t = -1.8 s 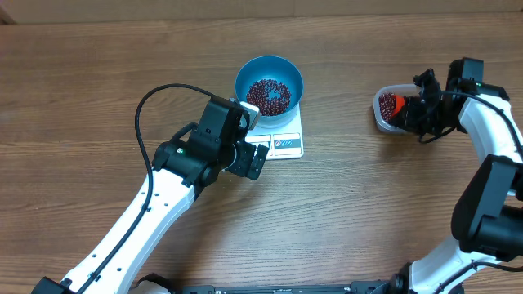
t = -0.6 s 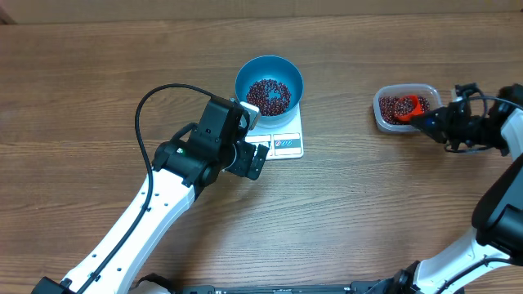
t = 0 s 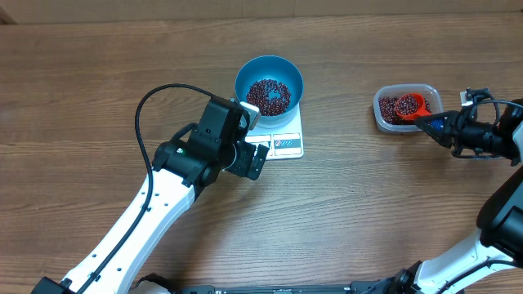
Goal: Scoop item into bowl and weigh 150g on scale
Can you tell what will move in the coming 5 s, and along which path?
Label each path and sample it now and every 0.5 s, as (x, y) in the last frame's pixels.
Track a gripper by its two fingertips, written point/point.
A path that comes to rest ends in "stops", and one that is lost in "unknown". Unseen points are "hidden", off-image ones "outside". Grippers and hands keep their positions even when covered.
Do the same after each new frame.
red measuring scoop: (413, 108) (387, 101) (334, 89) (286, 82) (277, 74) hidden hidden hidden (423, 75) (427, 108) hidden
robot's right gripper: (416, 122)/(416, 122) (391, 117)/(391, 117) (339, 100)/(339, 100) (293, 95)/(293, 95) (285, 89)/(285, 89) (290, 86)/(290, 86) (296, 80)/(296, 80) (358, 65)/(358, 65) (426, 87)/(426, 87) (430, 111)/(430, 111) (424, 119)/(424, 119)

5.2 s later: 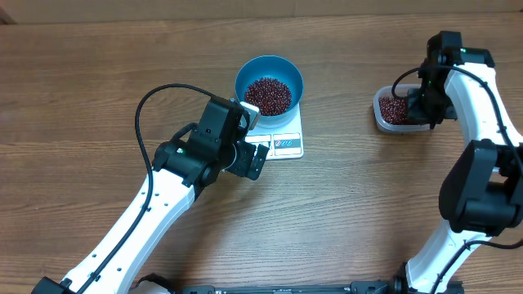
red measuring scoop: hidden hidden hidden (400, 107) (404, 109) (410, 108) (415, 105) (412, 90) (372, 80) (327, 81) (304, 78)
robot's right gripper: (422, 122)/(422, 122) (403, 121)/(403, 121) (395, 121)/(395, 121) (397, 122)/(397, 122) (398, 123)/(398, 123) (411, 123)/(411, 123) (416, 121)/(416, 121) (413, 111)/(413, 111) (374, 101)/(374, 101) (333, 107)/(333, 107) (312, 101)/(312, 101)

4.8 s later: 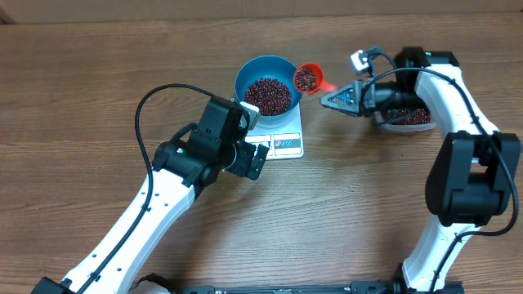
red measuring scoop: (311, 79) (293, 77) (286, 79) (282, 76) hidden hidden (300, 53) (424, 45) (425, 73) (421, 98) (413, 104)
robot's right gripper: (322, 102)/(322, 102) (302, 95)/(302, 95) (292, 98)/(292, 98) (291, 98)/(291, 98) (292, 94)/(292, 94) (292, 90)/(292, 90) (313, 75)/(313, 75) (419, 70)/(419, 70) (444, 85)/(444, 85) (419, 118)/(419, 118) (407, 123)/(407, 123)

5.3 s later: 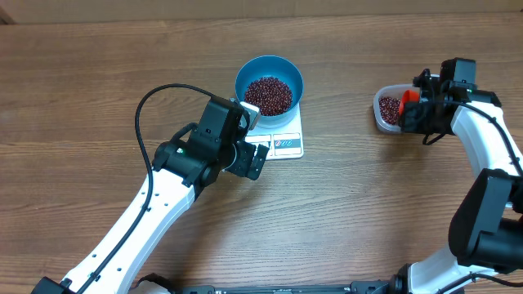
red measuring scoop: (409, 103) (411, 99) (416, 96) (404, 112) (403, 111) (403, 112) (402, 110) (401, 107) (410, 102) (406, 99) (391, 93)
robot's right gripper: (405, 123)/(405, 123) (403, 126)/(403, 126) (417, 114)/(417, 114) (409, 127)/(409, 127) (404, 129)/(404, 129) (405, 131)/(405, 131) (397, 132)/(397, 132) (395, 124)/(395, 124) (410, 118)/(410, 118) (414, 121)/(414, 121) (396, 118)/(396, 118)

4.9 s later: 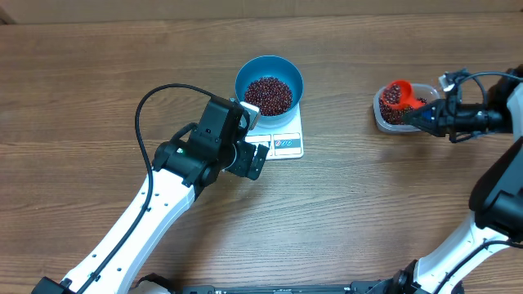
red measuring scoop: (400, 96) (354, 80) (292, 74) (278, 68) hidden (277, 60) (304, 42) (356, 49) (413, 79) (416, 102) (410, 106)
robot's right gripper: (402, 119)/(402, 119) (359, 104)/(359, 104) (300, 96)/(300, 96) (287, 91)/(287, 91) (294, 83)/(294, 83) (291, 83)/(291, 83) (310, 66)/(310, 66) (374, 70)/(374, 70) (426, 98)/(426, 98) (420, 118)/(420, 118) (412, 126)/(412, 126)

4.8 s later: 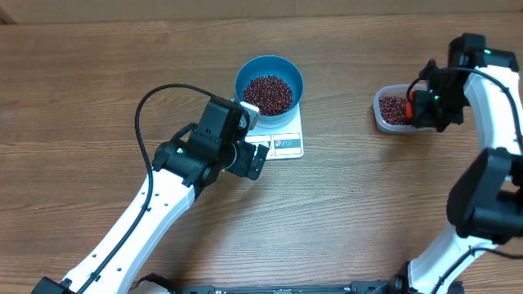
red measuring scoop: (412, 106) (406, 106) (397, 112) (394, 109) (404, 106) (427, 105) (403, 96) (368, 82) (323, 68) (299, 66) (288, 70)
robot's right gripper: (415, 124)/(415, 124) (409, 124)/(409, 124) (395, 125)/(395, 125) (390, 129)/(390, 129) (404, 124)/(404, 124) (426, 125)/(426, 125) (419, 120)/(419, 120) (369, 103)/(369, 103) (324, 92)/(324, 92) (297, 88)/(297, 88) (295, 93)/(295, 93)

